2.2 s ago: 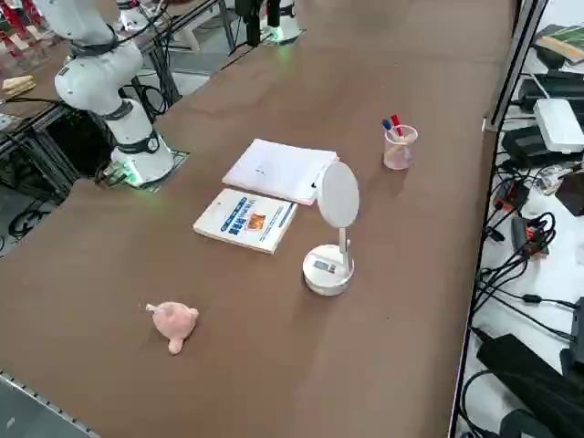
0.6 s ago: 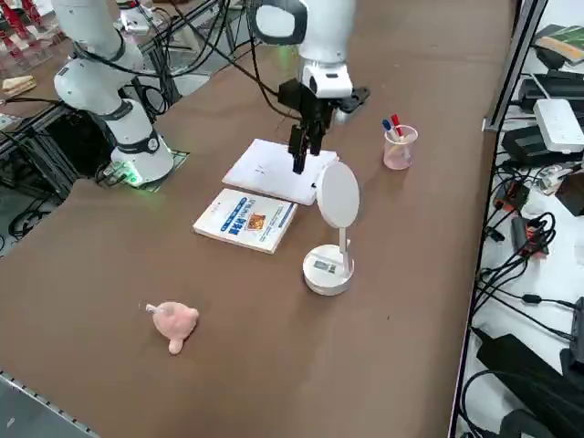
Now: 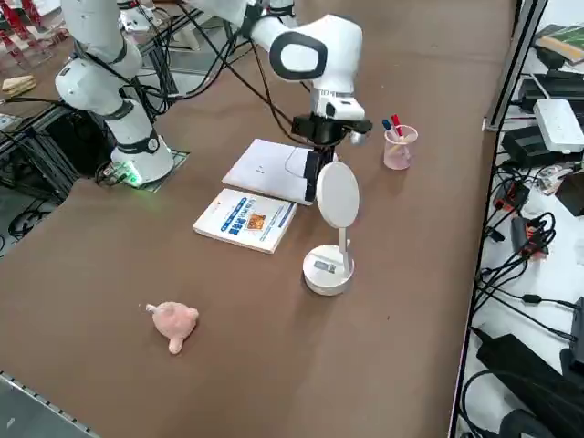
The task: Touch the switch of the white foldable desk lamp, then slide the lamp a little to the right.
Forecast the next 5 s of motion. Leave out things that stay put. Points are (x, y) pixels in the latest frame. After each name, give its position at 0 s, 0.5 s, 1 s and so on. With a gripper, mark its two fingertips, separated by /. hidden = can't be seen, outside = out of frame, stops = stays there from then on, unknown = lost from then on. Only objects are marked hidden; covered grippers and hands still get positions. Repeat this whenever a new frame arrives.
gripper: (309, 200)/(320, 189) (312, 228)/(321, 215) (316, 227)/(324, 214) (326, 223)/(333, 210) (325, 233)/(332, 220) (322, 241)/(329, 228) (324, 248)/(330, 234) (329, 249)/(335, 235) stops

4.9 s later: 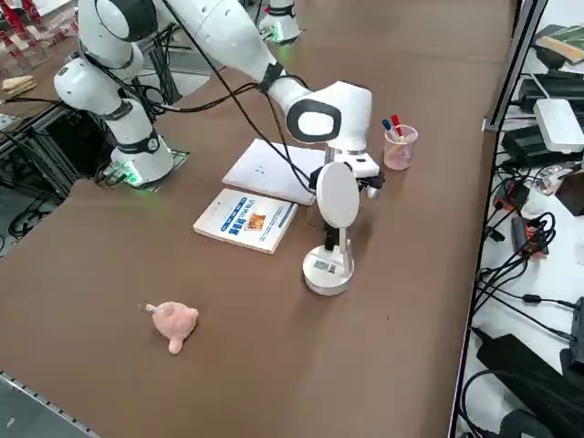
gripper: (329, 249)/(337, 234) (332, 253)/(339, 236) (331, 254)/(339, 237) (333, 252)/(341, 235) (334, 239)/(342, 224) (345, 202)/(345, 192) (360, 190)/(343, 181) (368, 200)/(337, 193) (366, 209)/(332, 202) (370, 218)/(335, 212) (372, 224)/(335, 218)

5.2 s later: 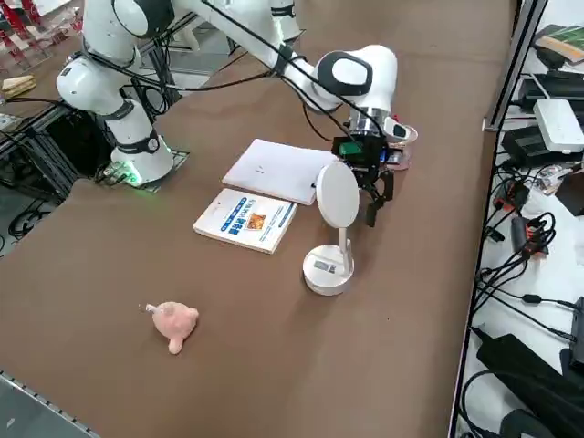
white foldable desk lamp: (333, 229) (333, 229) (332, 228) (330, 226) (328, 224) (321, 223) (307, 223) (287, 226) (276, 229) (272, 234) (268, 238)
gripper: (370, 227)/(333, 220) (370, 239)/(332, 232) (363, 255)/(331, 249) (355, 254)/(344, 252) (350, 250)/(344, 249) (336, 244)/(330, 242) (322, 250)/(317, 247) (300, 259)/(296, 255) (292, 258)/(289, 254) (286, 264)/(283, 260) (284, 269)/(281, 265)

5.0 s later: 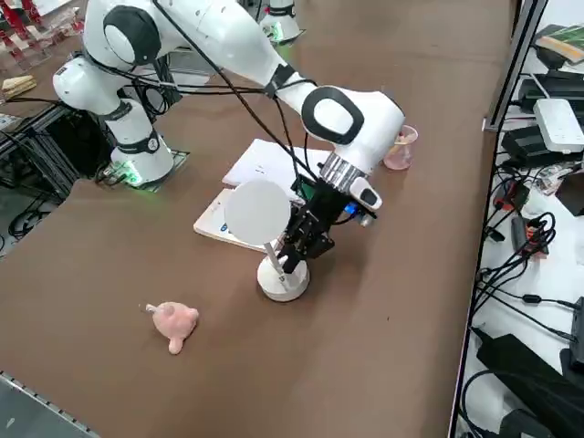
gripper: (284, 269)/(281, 265) (288, 271)/(280, 261) (314, 263)/(292, 241) (363, 209)/(333, 196) (355, 135)/(327, 124) (306, 83)/(291, 68) (259, 51)/(258, 33) (247, 23)/(253, 7) (267, 33)/(277, 16) (278, 36)/(295, 19) (273, 32)/(292, 14)

